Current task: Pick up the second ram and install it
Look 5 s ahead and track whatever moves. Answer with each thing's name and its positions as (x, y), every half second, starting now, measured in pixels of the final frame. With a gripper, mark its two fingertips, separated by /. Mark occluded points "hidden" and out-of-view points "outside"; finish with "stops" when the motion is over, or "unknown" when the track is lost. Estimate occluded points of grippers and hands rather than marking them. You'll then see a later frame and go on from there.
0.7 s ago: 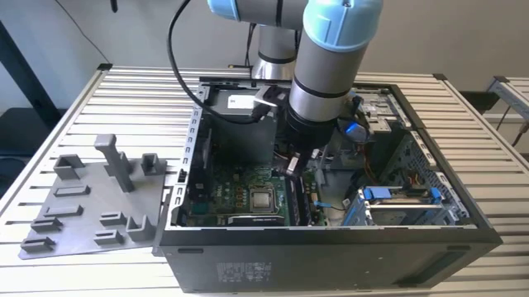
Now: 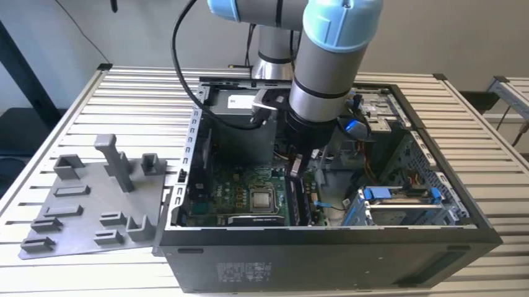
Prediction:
gripper: (295, 178)/(295, 178) (295, 178)/(295, 179) (295, 179)/(295, 179) (295, 179)/(295, 179) (295, 179)/(295, 179) (295, 179)/(295, 180) (295, 180)/(295, 180) (297, 184)/(297, 185) (297, 187)/(297, 187) (296, 190)/(296, 190) (294, 192)/(294, 193)

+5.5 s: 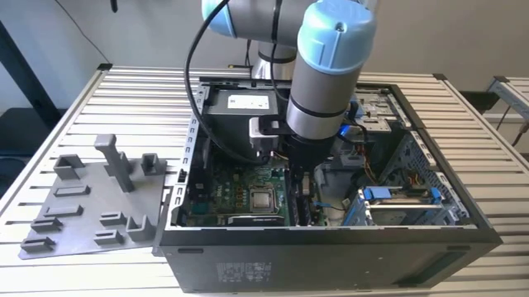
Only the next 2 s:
gripper: (295, 191)/(295, 191) (296, 184)/(296, 184) (298, 176)/(298, 177) stops

